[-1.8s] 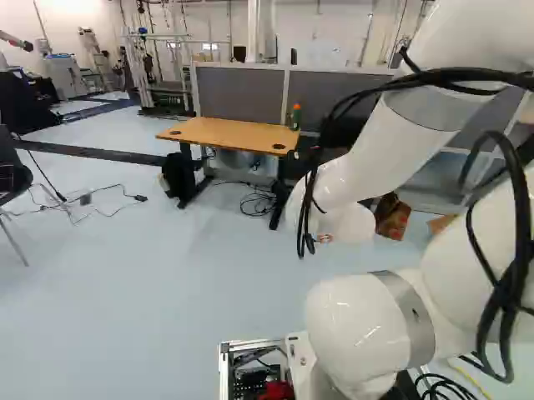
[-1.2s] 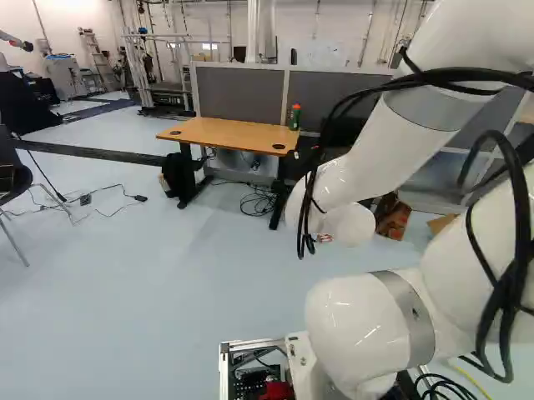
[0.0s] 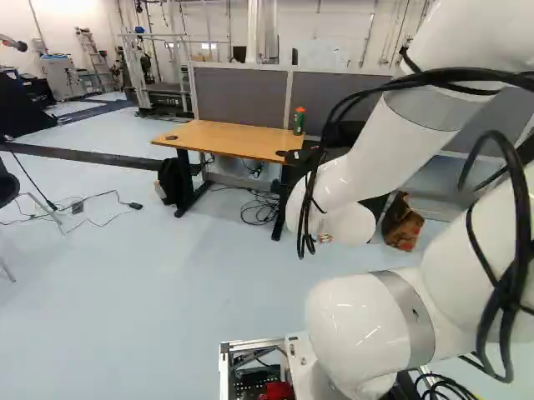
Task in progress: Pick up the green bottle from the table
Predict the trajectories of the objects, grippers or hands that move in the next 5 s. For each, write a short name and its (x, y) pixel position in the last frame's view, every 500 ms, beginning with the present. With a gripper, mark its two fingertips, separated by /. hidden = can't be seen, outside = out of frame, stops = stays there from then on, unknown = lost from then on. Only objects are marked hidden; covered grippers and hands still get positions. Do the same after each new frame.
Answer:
green bottle with orange cap: (300, 122) (303, 125) (305, 128) (305, 132) (306, 136) (302, 140) (292, 144) (288, 148) (289, 151) (289, 151) hidden
robot's right gripper: (275, 182)/(311, 181) (275, 182)/(311, 181) (275, 182)/(311, 181) (275, 182)/(311, 181) (275, 182)/(311, 181) (275, 182)/(311, 181) (275, 182)/(311, 181) (275, 182)/(311, 181) (270, 176)/(305, 174) (268, 169)/(301, 168) (270, 162)/(302, 162)

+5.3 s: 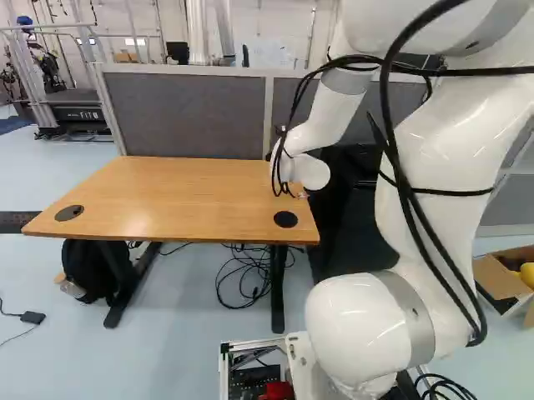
robot's right gripper: (271, 157)/(302, 158) (269, 151)/(298, 153) (270, 149)/(298, 151) (275, 142)/(302, 145) (276, 139)/(302, 142) (285, 139)/(293, 140) (290, 138)/(292, 139) (292, 139)/(294, 140) (294, 140)/(296, 140) (298, 137)/(301, 137) (301, 137)/(304, 137)

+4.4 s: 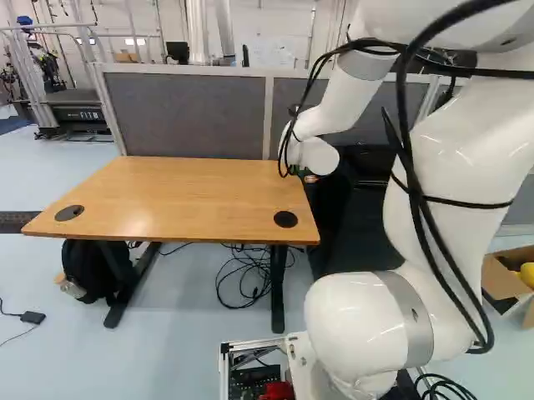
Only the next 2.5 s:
green bottle with orange cap: (297, 152) (300, 152) (303, 152) (305, 153) (304, 163) (299, 186)
robot's right gripper: (297, 137)/(300, 138) (301, 137)/(303, 137) (301, 137)/(303, 137) (300, 136)/(303, 136) (297, 145)/(300, 145) (293, 167)/(295, 167)

